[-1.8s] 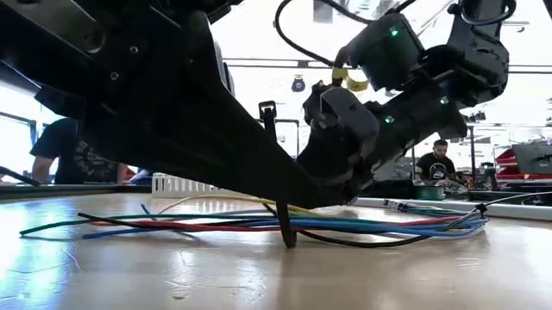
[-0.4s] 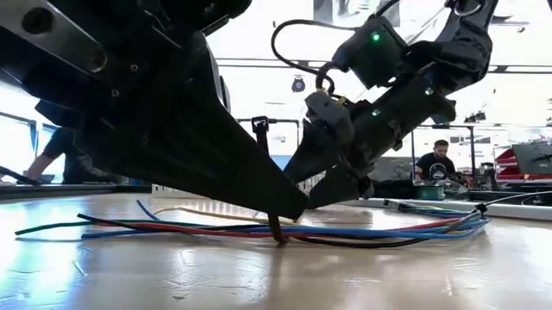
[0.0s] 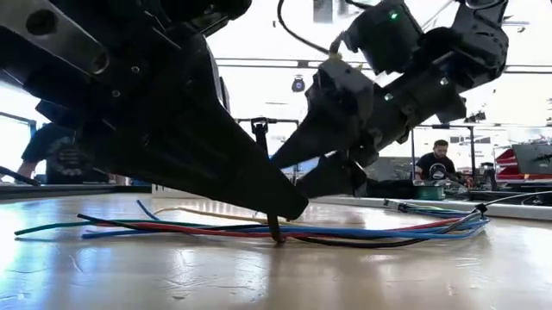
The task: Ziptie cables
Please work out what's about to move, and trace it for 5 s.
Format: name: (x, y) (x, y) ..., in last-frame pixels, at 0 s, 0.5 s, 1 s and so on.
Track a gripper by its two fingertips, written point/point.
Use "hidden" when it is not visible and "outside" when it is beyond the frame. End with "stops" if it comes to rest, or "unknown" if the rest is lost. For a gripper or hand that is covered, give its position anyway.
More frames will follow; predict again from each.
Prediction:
black zip tie: (270, 195) (271, 191) (308, 171) (295, 158) (281, 145) (269, 138) (263, 154) (268, 151) (250, 149) (214, 150) (206, 158)
multicoloured cable bundle: (292, 228) (292, 228) (292, 224) (292, 219) (292, 214) (293, 212) (292, 217) (291, 217) (289, 220) stops
left gripper: (303, 210)/(297, 207) (302, 210)/(296, 207) (329, 170)/(322, 167) (318, 161)/(311, 158) (306, 151)/(299, 149) (291, 144)/(285, 142) (291, 145)/(285, 143) (299, 135)/(293, 134) (279, 111)/(273, 108) (222, 87)/(218, 83) (216, 93)/(213, 88)
right gripper: (266, 165)/(292, 191) (273, 178)/(278, 183) (316, 158)/(319, 164) (301, 135)/(305, 142) (284, 113)/(288, 120) (260, 102)/(264, 108) (254, 105)/(258, 111) (263, 114)/(267, 120) (257, 125)/(261, 132) (231, 112)/(235, 118) (224, 126)/(228, 133)

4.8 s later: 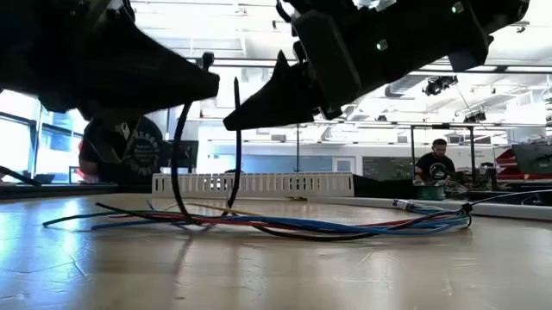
black zip tie: (207, 155) (204, 162) (201, 168) (202, 169) (202, 168) (203, 164) (204, 166) (206, 169) stops
left gripper: (216, 87)/(213, 83) (215, 101)/(212, 96) (216, 113)/(213, 107) (225, 116)/(222, 110) (228, 116)/(225, 110) (231, 120)/(228, 115) (229, 119)/(227, 113) (227, 117)/(225, 112) (226, 117)/(223, 111) (223, 121)/(221, 115) (221, 125)/(218, 119)
right gripper: (223, 121)/(228, 128) (224, 133)/(229, 140) (222, 143)/(227, 150) (213, 146)/(217, 153) (211, 144)/(216, 151) (209, 139)/(214, 146) (212, 143)/(217, 150) (214, 147)/(219, 154) (216, 150)/(221, 157) (215, 146)/(219, 153) (213, 143)/(218, 150)

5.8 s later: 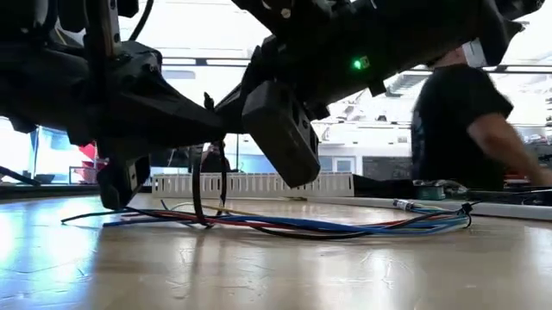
black zip tie: (210, 164) (205, 168) (204, 170) (204, 170) (204, 170) (207, 167) (213, 163) (221, 165) (226, 162) (231, 154) (232, 152)
left gripper: (223, 130)/(221, 124) (216, 139)/(213, 133) (215, 141)/(212, 135) (215, 141)/(212, 135) (215, 142)/(213, 136) (216, 141)/(213, 135) (225, 138)/(222, 132) (229, 146)/(227, 140) (240, 142)/(238, 136) (256, 129)/(255, 122) (259, 125)/(259, 118)
right gripper: (205, 120)/(210, 127) (201, 117)/(205, 124) (202, 120)/(206, 129) (206, 126)/(210, 141) (221, 156)/(226, 166) (219, 153)/(224, 160) (210, 137)/(214, 144) (203, 128)/(208, 136) (244, 116)/(251, 128) (311, 99)/(320, 119) (323, 108)/(329, 118)

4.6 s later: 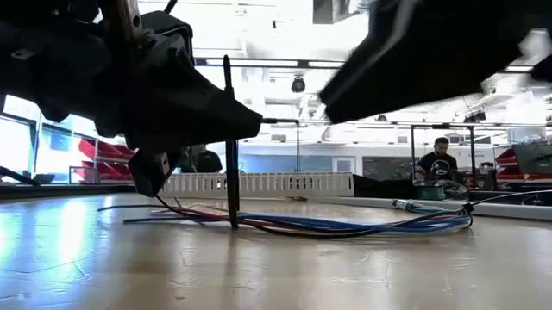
black zip tie: (232, 153) (232, 152) (246, 165) (254, 167) (255, 165) (255, 163) (255, 167) (253, 176) (247, 175) (247, 171) (247, 167)
left gripper: (259, 127)/(258, 120) (260, 125)/(259, 117) (282, 159)/(280, 152) (294, 171)/(291, 164) (293, 176)/(290, 169) (291, 181)/(288, 175) (287, 189)/(283, 184) (278, 198)/(275, 193) (272, 195)/(268, 190) (290, 192)/(283, 187) (314, 187)/(302, 183)
right gripper: (321, 96)/(330, 117) (323, 110)/(329, 118) (307, 67)/(323, 104) (270, 92)/(297, 126) (269, 119)/(293, 146) (279, 143)/(296, 163) (295, 161)/(314, 178) (306, 162)/(337, 182) (279, 146)/(312, 167) (284, 141)/(306, 158) (292, 133)/(304, 147)

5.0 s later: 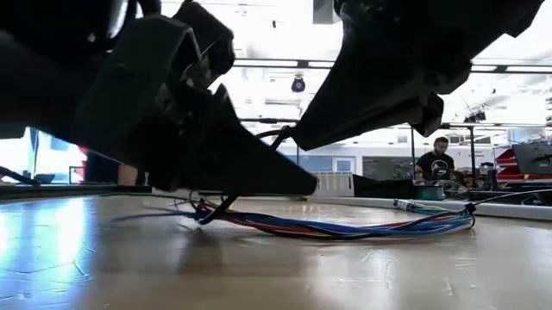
black zip tie: (247, 167) (235, 161) (233, 171) (234, 171) (240, 173) (241, 174) (237, 174) (244, 181) (238, 179) (213, 178) (214, 179)
multicoloured cable bundle: (300, 225) (279, 226) (267, 228) (269, 229) (282, 229) (286, 231) (273, 229) (268, 231) (263, 236) (254, 240) (259, 242)
left gripper: (314, 187)/(302, 183) (233, 86)/(208, 91) (186, 60)/(173, 56) (192, 172)/(207, 163) (183, 221)/(209, 207) (193, 214)/(212, 202) (183, 182)/(195, 175) (136, 163)/(153, 157) (167, 147)/(182, 139) (179, 189)/(192, 181) (165, 220)/(178, 213)
right gripper: (292, 133)/(304, 147) (297, 117)/(308, 130) (300, 117)/(312, 129) (299, 117)/(310, 129) (300, 118)/(311, 130) (300, 119)/(311, 131) (301, 120)/(312, 132) (315, 132)/(326, 144) (300, 119)/(311, 129) (269, 107)/(279, 118) (261, 110)/(271, 122)

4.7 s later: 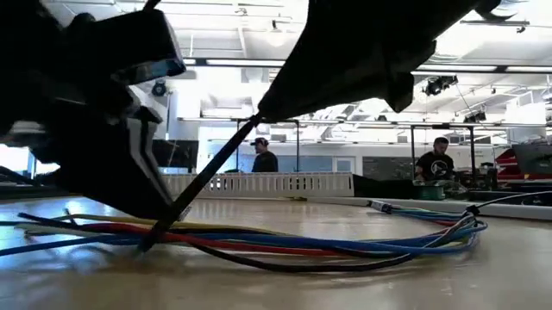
black zip tie: (202, 180) (223, 178) (243, 175) (244, 188) (244, 193) (225, 184) (221, 201) (216, 177) (214, 167) (215, 170) (225, 165)
multicoloured cable bundle: (250, 242) (265, 241) (280, 240) (275, 247) (273, 249) (258, 235) (243, 248) (241, 249) (241, 245) (243, 248) (264, 245)
left gripper: (162, 221)/(176, 214) (166, 219)/(179, 211) (170, 216)/(182, 208) (160, 144)/(170, 138) (221, 213)/(232, 202) (184, 240)/(204, 228) (172, 232)/(192, 218) (188, 148)/(201, 136) (143, 212)/(189, 189) (122, 262)/(172, 245) (153, 251)/(183, 242)
right gripper: (259, 108)/(267, 121) (262, 112)/(273, 123) (266, 115)/(278, 125) (273, 126)/(284, 135) (278, 136)/(290, 145) (287, 137)/(299, 146) (302, 146)/(315, 160) (309, 90)/(323, 102) (300, 73)/(314, 89) stops

